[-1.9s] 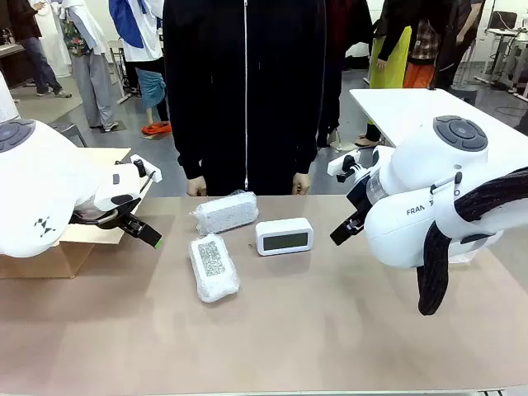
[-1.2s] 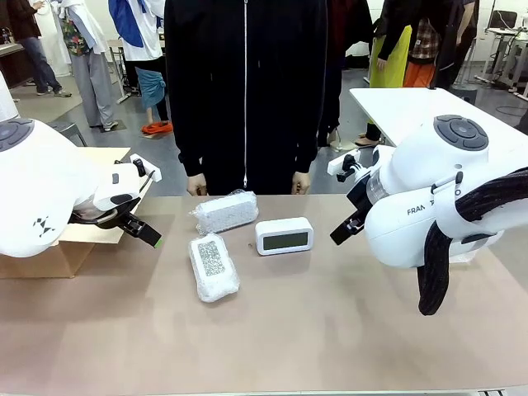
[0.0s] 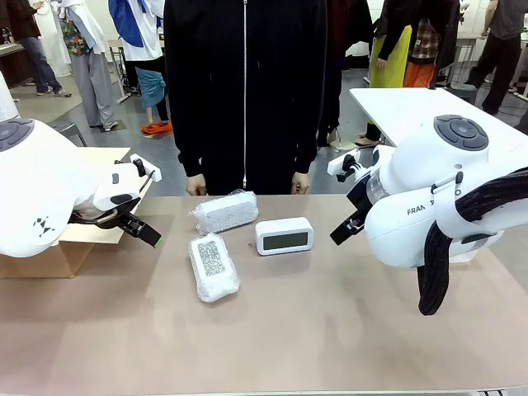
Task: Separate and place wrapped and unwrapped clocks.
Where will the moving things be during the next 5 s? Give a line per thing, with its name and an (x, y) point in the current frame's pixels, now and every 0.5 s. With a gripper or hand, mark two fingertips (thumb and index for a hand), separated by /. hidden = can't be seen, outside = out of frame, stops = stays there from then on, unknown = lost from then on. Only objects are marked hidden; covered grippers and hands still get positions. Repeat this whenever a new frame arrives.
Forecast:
robot's left gripper: (156, 243)/(130, 225) (156, 243)/(130, 225) (149, 230)/(124, 211) (117, 201)/(96, 175) (64, 189)/(52, 159) (4, 201)/(7, 168) outside outside outside stops
robot's right gripper: (364, 220)/(336, 239) (363, 220)/(336, 239) (365, 205)/(337, 225) (380, 183)/(355, 205) (412, 168)/(399, 190) (449, 155)/(449, 178) (474, 148)/(476, 172) (477, 138)/(485, 159) (472, 139)/(480, 158) stops

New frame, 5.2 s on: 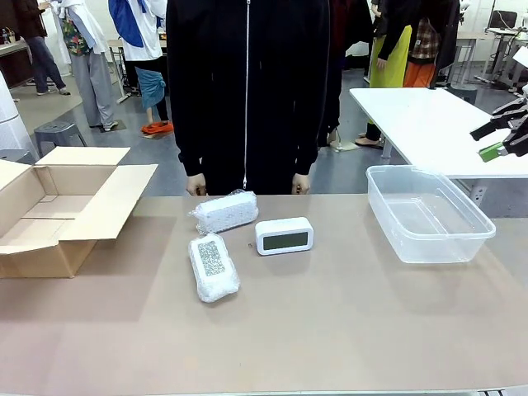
hand on the left: (204, 195)/(196, 196) (207, 180)/(201, 185) (213, 169)/(208, 179) (225, 164)/(216, 182) (226, 163)/(216, 181) (224, 161)/(214, 177) (226, 161)/(216, 178) (226, 160)/(218, 177) stops
robot's left gripper: outside outside outside outside outside outside outside outside (12, 172)/(26, 146) (71, 161)/(81, 136) (124, 162)/(135, 139)

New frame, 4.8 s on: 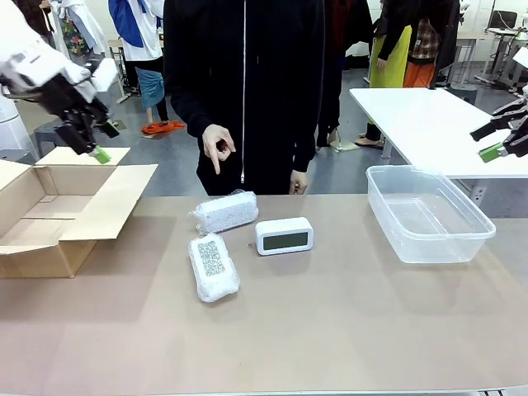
robot's left gripper: (106, 160)/(117, 136) (150, 169)/(158, 148) (180, 183)/(185, 164) (188, 188)/(194, 169) (189, 186)/(195, 167) (189, 186)/(195, 167) (190, 188)/(195, 168) (213, 191)/(218, 174) (223, 198)/(221, 183) (233, 205)/(230, 189) (227, 213)/(223, 195)

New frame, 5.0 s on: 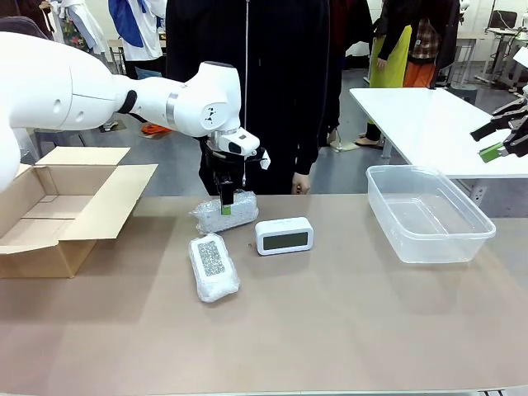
bubble-wrapped white clock: (225, 212) (225, 212) (225, 212) (224, 208) (222, 199) (220, 190) (218, 183) (216, 181) stops
hand on the left: (231, 162)/(224, 179) outside outside outside outside outside (203, 191)/(195, 192) stops
robot's left gripper: (227, 213)/(223, 195) (229, 219)/(225, 201) (230, 222)/(226, 206) (228, 219)/(226, 212) (229, 215)/(228, 213) (225, 202)/(225, 192) (218, 185)/(219, 181) (215, 184)/(217, 174) stops

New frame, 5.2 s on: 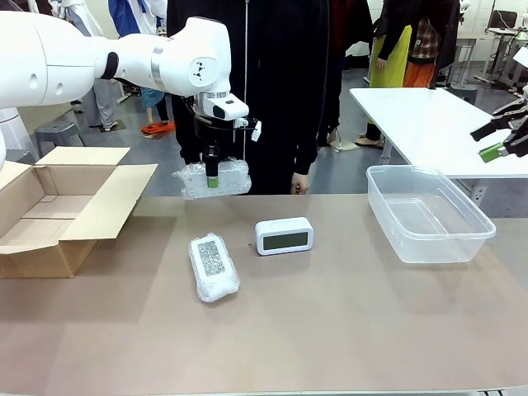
bubble-wrapped white clock: (214, 180) (192, 153) (145, 120) (88, 129) (72, 161) (59, 184) (47, 194) (48, 199) (55, 205) (59, 213) (61, 215)
robot's left gripper: (214, 187)/(216, 177) (199, 162)/(194, 152) (151, 128)/(143, 118) (99, 137)/(89, 127) (84, 165)/(72, 157) (73, 188)/(62, 179) (59, 195)/(43, 189) (64, 202)/(48, 198) (69, 200)/(52, 195) (71, 199)/(47, 193) (71, 193)/(43, 186)

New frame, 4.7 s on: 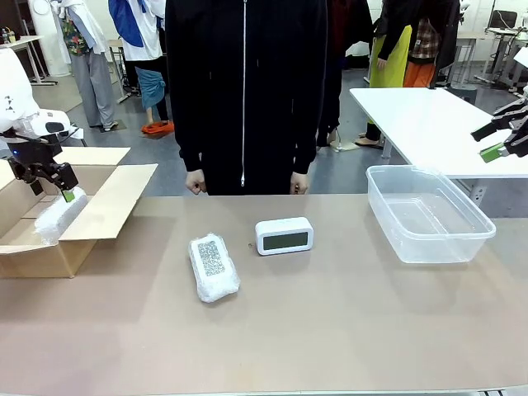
robot's left gripper: (72, 198)/(45, 191) (69, 186)/(41, 178) (64, 166)/(33, 158) (62, 165)/(30, 159) (63, 166)/(31, 160) (63, 166)/(31, 159) (63, 166)/(31, 159) (62, 166)/(30, 159) (26, 148)/(6, 133) outside outside

